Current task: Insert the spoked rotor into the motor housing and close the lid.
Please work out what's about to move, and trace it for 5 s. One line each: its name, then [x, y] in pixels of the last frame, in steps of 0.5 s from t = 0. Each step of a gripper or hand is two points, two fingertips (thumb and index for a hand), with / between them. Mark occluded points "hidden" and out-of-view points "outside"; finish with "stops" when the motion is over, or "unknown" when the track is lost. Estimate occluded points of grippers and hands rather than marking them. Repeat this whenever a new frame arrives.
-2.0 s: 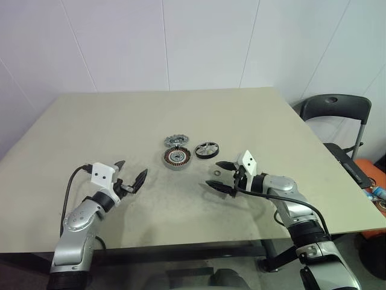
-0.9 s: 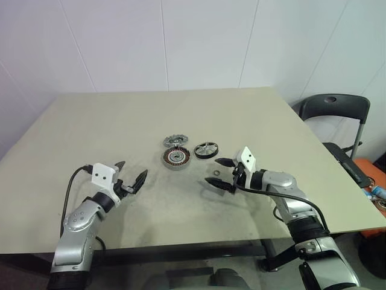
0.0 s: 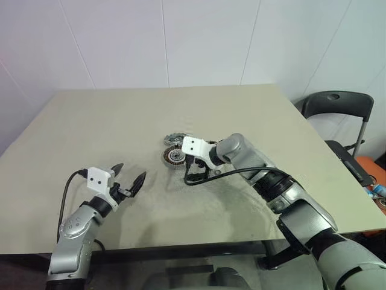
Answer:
motor housing with copper coils: [177, 158] [177, 158] [173, 158] [174, 161] [177, 178] [173, 188] stops
gray metal lid: [176, 141] [175, 140] [171, 140] [179, 143] [182, 156] [177, 164] stops
left gripper: [124, 163]/[146, 172] [123, 162]/[145, 169] [122, 161]/[145, 169] [122, 160]/[145, 167] [122, 160]/[145, 168] [123, 160]/[146, 168] [123, 161]/[147, 169] [126, 164]/[148, 173] [134, 179]/[154, 192] [140, 190]/[157, 205] [140, 189]/[158, 205]
right gripper: [191, 158]/[184, 177] [183, 159]/[179, 179] [179, 157]/[177, 175] [176, 160]/[174, 170] [183, 176]/[181, 187] [182, 183]/[179, 197] [191, 174]/[187, 193] [214, 159]/[208, 176] [213, 163]/[207, 177] [214, 166]/[207, 179] [210, 172]/[209, 175]

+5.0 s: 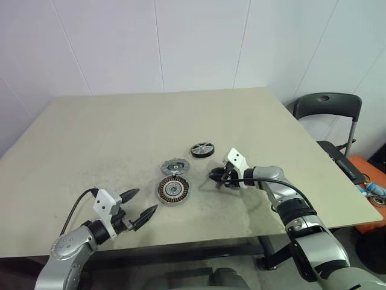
small metal ring: [211, 174] [194, 174] [179, 184] [172, 188] stops
right gripper: [210, 172]/[209, 175] [193, 172]/[192, 175] [178, 180]/[177, 184] [171, 185]/[170, 189] [171, 186]/[170, 190] [171, 187]/[170, 191] [171, 187]/[170, 191] [170, 186]/[169, 193] [170, 178]/[165, 199] [168, 181]/[167, 188] [171, 188]/[171, 191]

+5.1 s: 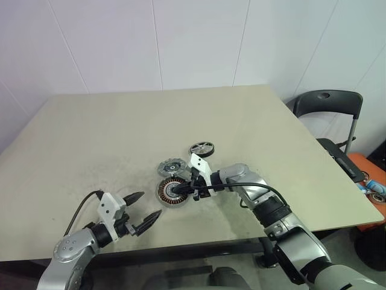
spoked rotor: [202, 149] [202, 149] [202, 149] [202, 149] [202, 149] [202, 149] [201, 149] [201, 148] [203, 148] [196, 165] [181, 179]
left gripper: [144, 192]/[162, 210] [145, 192]/[162, 210] [147, 192]/[164, 210] [148, 191]/[165, 209] [147, 191]/[164, 209] [145, 190]/[161, 208] [144, 190]/[161, 208] [144, 190]/[161, 208] [142, 190]/[160, 208] [135, 193]/[153, 211] [134, 195]/[151, 214]
right gripper: [172, 189]/[172, 192] [170, 185]/[170, 188] [171, 184]/[171, 186] [179, 169]/[178, 171] [200, 159]/[199, 161] [204, 148]/[210, 154] [204, 147]/[213, 156] [206, 148]/[212, 155] [207, 152]/[207, 155] [199, 161]/[199, 164] [183, 170]/[183, 173]

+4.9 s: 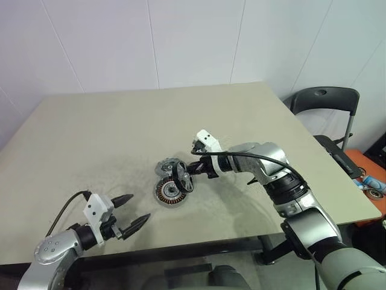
spoked rotor: [183, 177] [178, 178] [175, 178] [171, 190] stops
right gripper: [185, 169]/[186, 172] [181, 169]/[181, 172] [178, 168]/[179, 172] [179, 158]/[170, 177] [176, 154]/[167, 169] [170, 167]/[168, 171] [170, 179]/[169, 182] [170, 182]/[169, 184] [175, 179]/[176, 183] [183, 176]/[185, 183] [183, 178]/[196, 190]

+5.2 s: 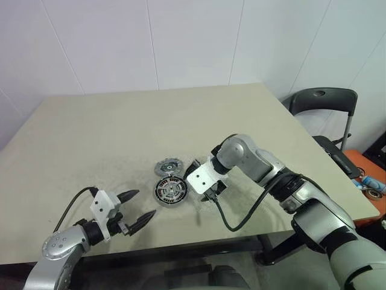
gray metal lid: [169, 167] [169, 167] hidden hidden hidden [191, 173] stops
right gripper: [183, 179]/[200, 193] [180, 180]/[196, 194] [178, 182]/[189, 197] [174, 184]/[181, 201] [175, 185]/[177, 205] [182, 178]/[183, 201] [196, 176]/[196, 188] [205, 175]/[206, 177] [197, 175]/[204, 180] [191, 173]/[201, 182] [185, 168]/[198, 180]

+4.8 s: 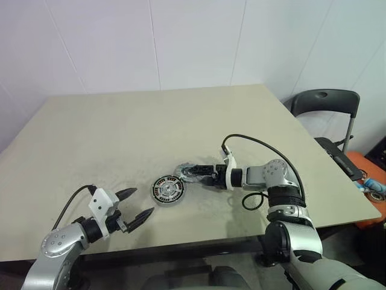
gray metal lid: [189, 173] [187, 172] [181, 169] [168, 168] [163, 180] [162, 182] [162, 182] [161, 183] [160, 183] [160, 188] [162, 192]
left gripper: [137, 188]/[154, 208] [137, 188]/[154, 208] [134, 187]/[151, 206] [126, 185]/[144, 203] [125, 187]/[143, 205] [126, 188]/[144, 206] [127, 188]/[145, 206] [130, 187]/[148, 206] [130, 193]/[147, 211] [127, 199]/[145, 217] [124, 209]/[141, 228]
right gripper: [187, 170]/[200, 181] [182, 165]/[195, 179] [172, 159]/[185, 172] [164, 154]/[169, 161] [171, 159]/[163, 165] [172, 162]/[161, 175] [170, 169]/[159, 187] [167, 172]/[157, 189] [167, 172]/[157, 188] [163, 174]/[161, 193] [165, 178]/[164, 197]
human hand: outside outside outside outside outside outside outside [344, 169]/[349, 179] [334, 161]/[339, 170] [337, 163]/[343, 173] [349, 175]/[353, 184]

